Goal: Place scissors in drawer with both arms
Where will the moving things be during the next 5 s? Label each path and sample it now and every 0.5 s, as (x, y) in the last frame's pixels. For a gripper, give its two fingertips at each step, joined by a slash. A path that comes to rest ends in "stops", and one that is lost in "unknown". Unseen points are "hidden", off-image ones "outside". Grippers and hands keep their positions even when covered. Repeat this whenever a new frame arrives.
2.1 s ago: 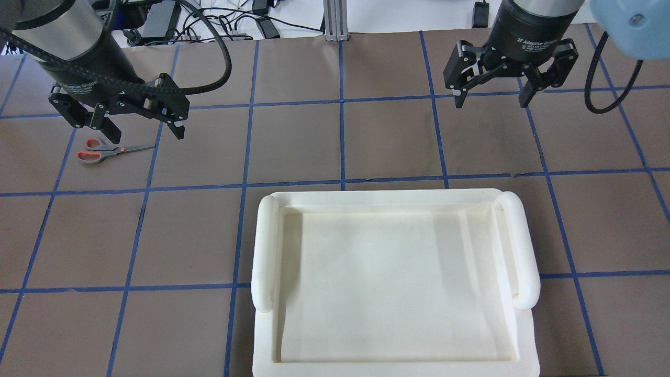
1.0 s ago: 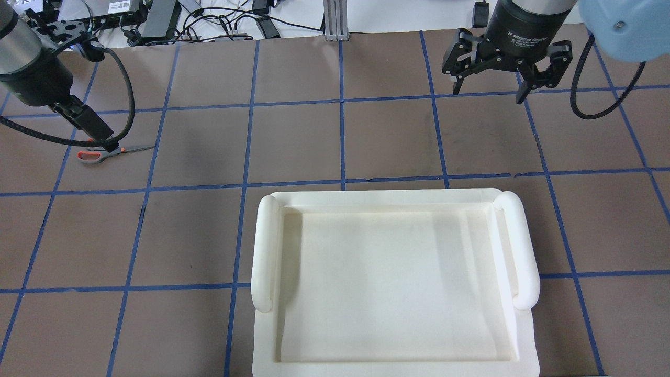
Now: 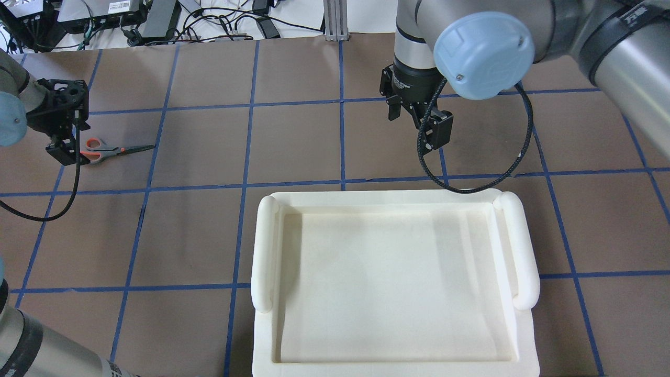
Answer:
robot's left gripper: (90, 132)/(90, 163) (94, 134)/(96, 164) (107, 138)/(98, 168) (108, 135)/(96, 159) (115, 138)/(104, 164) (116, 140)/(110, 166) (117, 143)/(112, 166) (114, 146)/(111, 159) (114, 147)/(112, 158) (110, 143)/(108, 154) (109, 140)/(107, 151)
robot's right gripper: (396, 120)/(425, 151) (373, 140)/(392, 172) (361, 158)/(372, 189) (362, 165)/(368, 195) (366, 173)/(371, 203) (367, 178)/(373, 207) (368, 181)/(374, 210) (368, 183)/(373, 212) (369, 189)/(375, 216) (368, 188)/(374, 216) (361, 171)/(371, 200)

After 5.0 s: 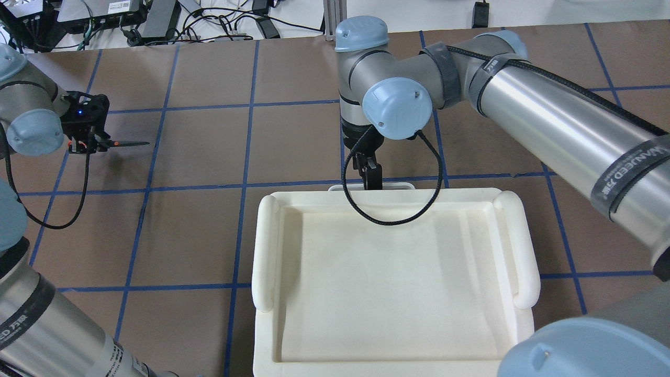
orange-handled scissors: (105, 145) (112, 141) (123, 138) (141, 132) (160, 126) (170, 121) (175, 118) (183, 116) (180, 117) stops
wooden drawer with white handle: (374, 236) (374, 229) (374, 221) (374, 212) (374, 204) (375, 197) (375, 191) (375, 185) (374, 182) (373, 179) (373, 176)
robot's left gripper: (109, 140)/(107, 151) (114, 137)/(112, 148) (125, 134)/(123, 146) (145, 129)/(144, 140) (163, 122)/(162, 134) (177, 115)/(175, 128) (179, 111)/(176, 126) (186, 110)/(184, 125) (178, 114)/(176, 129) stops
robot's right gripper: (360, 170)/(371, 199) (359, 159)/(372, 188) (358, 151)/(371, 180) (357, 143)/(370, 171) (358, 136)/(372, 165) (358, 130)/(372, 158) (360, 124)/(374, 151) (359, 119)/(373, 146) (358, 116)/(373, 142) (356, 110)/(371, 136) (359, 97)/(376, 126)

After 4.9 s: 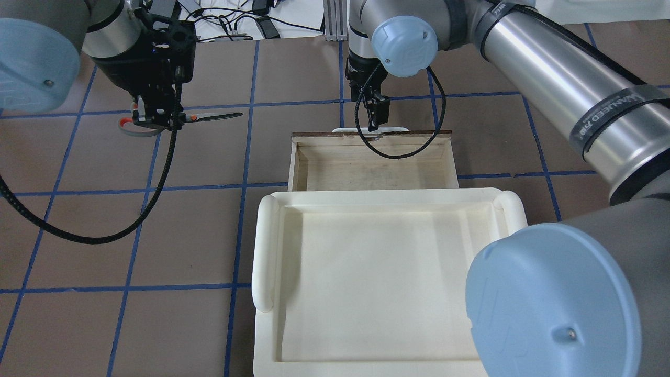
orange-handled scissors: (175, 119) (182, 120) (227, 119) (260, 125) (288, 133) (310, 135) (334, 150) (348, 165) (355, 177) (362, 181) (365, 186)
robot's left gripper: (180, 114)/(178, 129) (184, 115)/(182, 130) (227, 114)/(227, 129) (275, 121)/(277, 136) (292, 131)/(294, 146) (309, 131)/(311, 145) (334, 145)/(337, 159) (347, 161)/(351, 175) (352, 174)/(356, 188) (357, 179)/(361, 193) (360, 185)/(363, 199)
robot's right gripper: (358, 101)/(374, 129) (389, 72)/(417, 99) (453, 62)/(501, 79) (474, 67)/(532, 76) (475, 69)/(534, 74) (481, 67)/(539, 71) (486, 66)/(545, 70) stops

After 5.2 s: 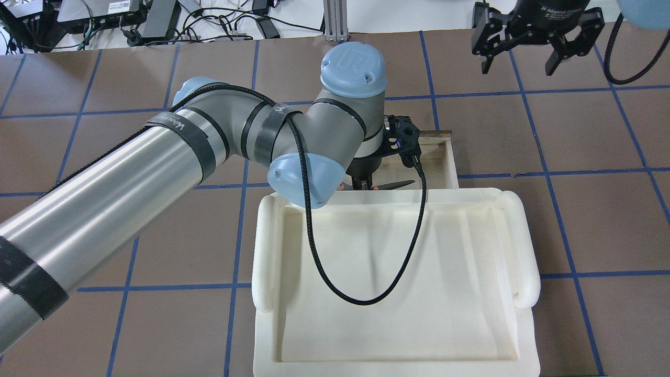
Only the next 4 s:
robot's left gripper: (361, 187)/(364, 200) (361, 190)/(364, 203) (362, 188)/(365, 203) (361, 183)/(365, 203) (353, 154)/(359, 176) (297, 115)/(306, 137) (205, 109)/(220, 130) (160, 112)/(197, 134) (152, 124)/(203, 126)
robot's right gripper: (487, 69)/(546, 70) (487, 69)/(546, 70) (486, 70)/(545, 72) (483, 71)/(541, 73) (483, 72)/(542, 73) (481, 74)/(540, 75) (478, 78)/(537, 78) stops

